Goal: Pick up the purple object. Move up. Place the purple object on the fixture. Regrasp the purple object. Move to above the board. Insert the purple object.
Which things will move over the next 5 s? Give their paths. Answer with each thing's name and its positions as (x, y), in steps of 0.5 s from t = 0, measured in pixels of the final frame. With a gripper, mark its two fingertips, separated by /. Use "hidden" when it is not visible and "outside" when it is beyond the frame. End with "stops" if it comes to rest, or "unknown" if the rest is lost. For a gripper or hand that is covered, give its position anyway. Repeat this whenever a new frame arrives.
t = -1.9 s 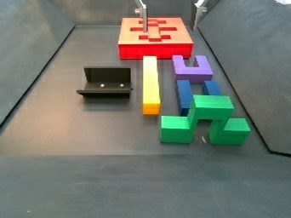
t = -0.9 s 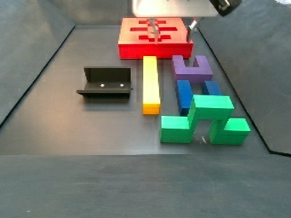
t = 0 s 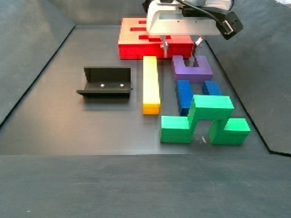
purple U-shaped block: (192, 70) (192, 70) (192, 70) (193, 70) (195, 68) (195, 67) (194, 65) (196, 58) (192, 44) (176, 33) (160, 25)
gripper: (165, 55)/(191, 55) (158, 57)/(185, 57) (163, 60)/(190, 60) (164, 62)/(191, 61) (172, 63)/(184, 63) (174, 63)/(185, 62) (172, 59)/(183, 59) (173, 50)/(185, 50) (169, 42)/(182, 42) (153, 24)/(166, 23) (139, 13)/(152, 13)

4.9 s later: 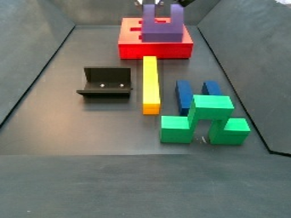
purple U-shaped block: (162, 25) (148, 23) (135, 23) (124, 27) (115, 35) (108, 44) (105, 54) (103, 64) (103, 70) stops
gripper: (142, 15)/(155, 15) (128, 7)/(142, 9) (114, 5)/(129, 7) (103, 8)/(118, 10) (92, 20)/(108, 21) (86, 33)/(101, 35) (77, 42)/(93, 44) (78, 48)/(94, 50) (82, 54)/(97, 56) (71, 53)/(105, 57) (64, 51)/(98, 54)

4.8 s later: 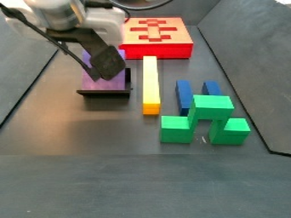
purple U-shaped block: (104, 71) (104, 71) (104, 71) (104, 71) (104, 71) (104, 71) (104, 71) (104, 71) (104, 71) (100, 71) (97, 70)
gripper: (65, 51)/(99, 54) (67, 54)/(101, 56) (68, 51)/(101, 53) (68, 47)/(100, 48) (68, 51)/(100, 53) (66, 54)/(98, 56) (70, 57)/(102, 59) (68, 64)/(100, 65) (70, 66)/(102, 68) (79, 65)/(93, 66) (76, 64)/(91, 65)

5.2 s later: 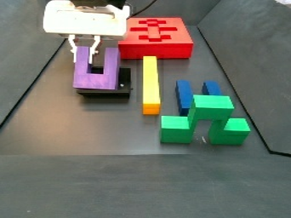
purple U-shaped block: (96, 69) (95, 69) (86, 34) hidden hidden hidden hidden hidden hidden hidden (151, 6)
gripper: (76, 63)/(90, 64) (76, 63)/(90, 64) (63, 29)/(80, 30) outside outside outside outside outside outside outside outside/(146, 0)

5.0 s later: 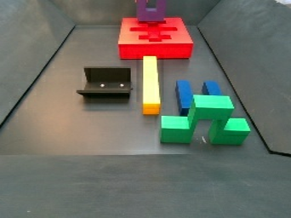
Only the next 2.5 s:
purple U-shaped block: (151, 6) (152, 7) (154, 7) (154, 8) (154, 10) (154, 17)
gripper: outside/(146, 0) outside/(144, 1) (136, 1)/(147, 2) outside/(148, 1) (138, 2)/(148, 3) (138, 11)/(148, 11)

